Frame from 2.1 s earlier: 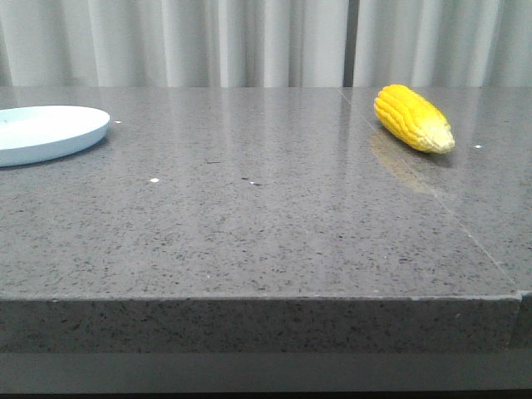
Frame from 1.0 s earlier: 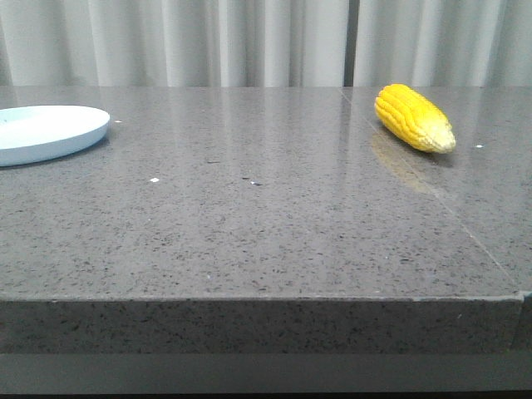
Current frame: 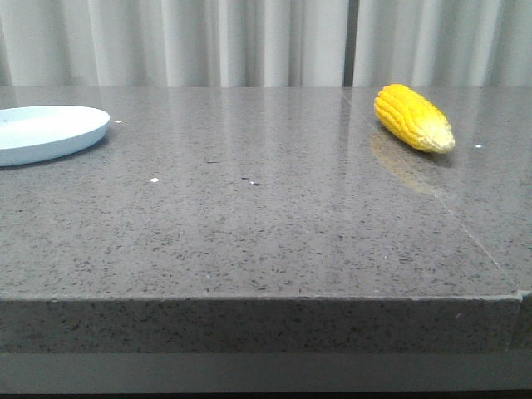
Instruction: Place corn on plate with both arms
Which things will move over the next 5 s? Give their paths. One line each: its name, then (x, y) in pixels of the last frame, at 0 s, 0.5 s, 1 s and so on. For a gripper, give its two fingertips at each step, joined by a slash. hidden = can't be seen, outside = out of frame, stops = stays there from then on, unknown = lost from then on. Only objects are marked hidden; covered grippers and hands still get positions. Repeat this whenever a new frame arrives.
light blue plate: (23, 136) (23, 136) (23, 136) (23, 136) (23, 136) (23, 136) (22, 135) (86, 141) (163, 149) (239, 157) (239, 158)
robot's left gripper: outside outside outside outside outside outside outside outside (109, 51)/(111, 50) (175, 107)/(180, 106) (135, 46)/(174, 46)

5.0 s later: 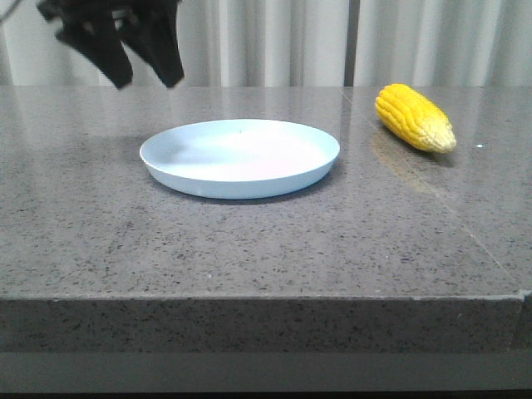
yellow corn cob: (414, 119) (414, 119) (414, 119) (414, 119) (414, 119) (414, 119) (415, 119) (416, 117) (375, 97) (273, 58) (247, 86)
robot's left gripper: (135, 46)/(174, 46) outside outside outside outside stops
robot's right gripper: outside outside outside outside outside (442, 61)/(508, 61) (388, 92)/(443, 92) (394, 119)/(428, 118) (372, 71)/(407, 71) (239, 29)/(280, 35) (226, 119)/(271, 123)

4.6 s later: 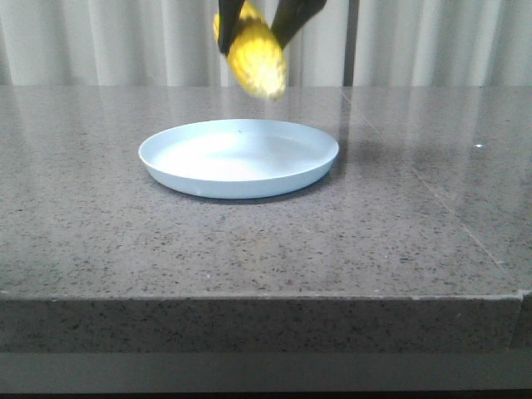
yellow corn cob: (251, 49) (246, 96) (243, 125) stops
robot's right gripper: (234, 50)/(274, 57) (220, 116)/(275, 122) outside outside outside outside outside outside stops

